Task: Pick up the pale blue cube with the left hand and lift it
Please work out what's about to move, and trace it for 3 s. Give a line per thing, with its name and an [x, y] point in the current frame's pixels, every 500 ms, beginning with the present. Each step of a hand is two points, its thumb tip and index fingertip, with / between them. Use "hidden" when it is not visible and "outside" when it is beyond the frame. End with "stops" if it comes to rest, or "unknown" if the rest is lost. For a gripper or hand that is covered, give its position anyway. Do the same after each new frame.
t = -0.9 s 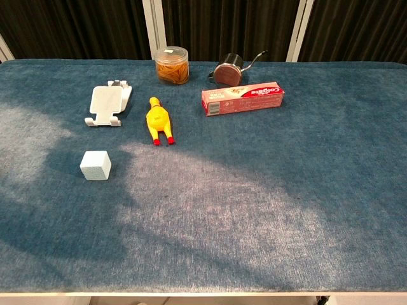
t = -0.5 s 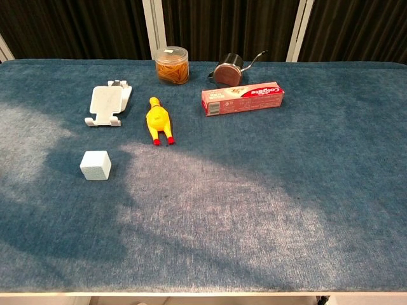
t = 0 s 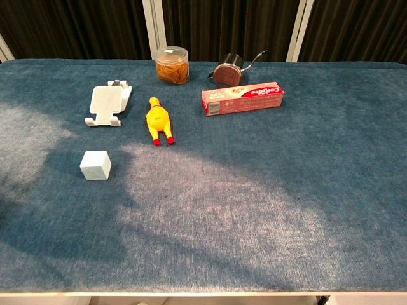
pale blue cube: [95, 165] [95, 165] [95, 165] [95, 165] [92, 172] [76, 142] [35, 27]
five-fingered robot hand: outside [46, 180]/[70, 119] [74, 180]/[95, 135] [83, 182]/[99, 147] [85, 184]/[93, 158] [69, 154]/[78, 128] [27, 43]/[20, 20]

